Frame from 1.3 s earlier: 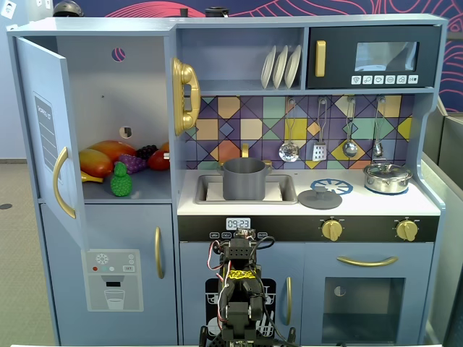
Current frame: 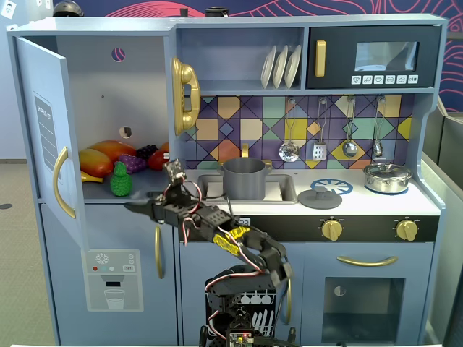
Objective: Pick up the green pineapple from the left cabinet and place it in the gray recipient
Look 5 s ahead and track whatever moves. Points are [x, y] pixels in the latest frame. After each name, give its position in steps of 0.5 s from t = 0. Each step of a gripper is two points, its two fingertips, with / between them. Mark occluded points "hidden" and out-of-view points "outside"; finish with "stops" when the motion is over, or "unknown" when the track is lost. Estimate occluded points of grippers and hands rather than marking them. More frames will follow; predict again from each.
green toy pineapple: [121, 181] [121, 181] [121, 181] [120, 180] [118, 176] [176, 160] hidden hidden hidden [237, 171] [237, 171]
black robot gripper: [124, 205]/[147, 194] [111, 191]/[141, 180] [106, 190]/[137, 179] [100, 187]/[130, 177] [103, 180]/[124, 174] [157, 165]/[182, 160] [195, 157]/[217, 155] [232, 150]/[253, 150] [232, 167]/[252, 167] [231, 184]/[250, 184] [236, 231]/[243, 231]

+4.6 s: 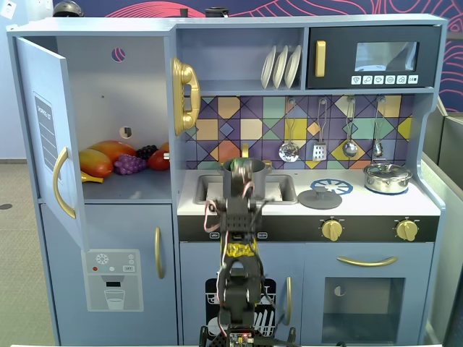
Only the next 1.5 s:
black robot gripper: [231, 188]/[250, 188] [236, 234]/[243, 234] [239, 245]/[243, 245] [239, 243]/[244, 243]

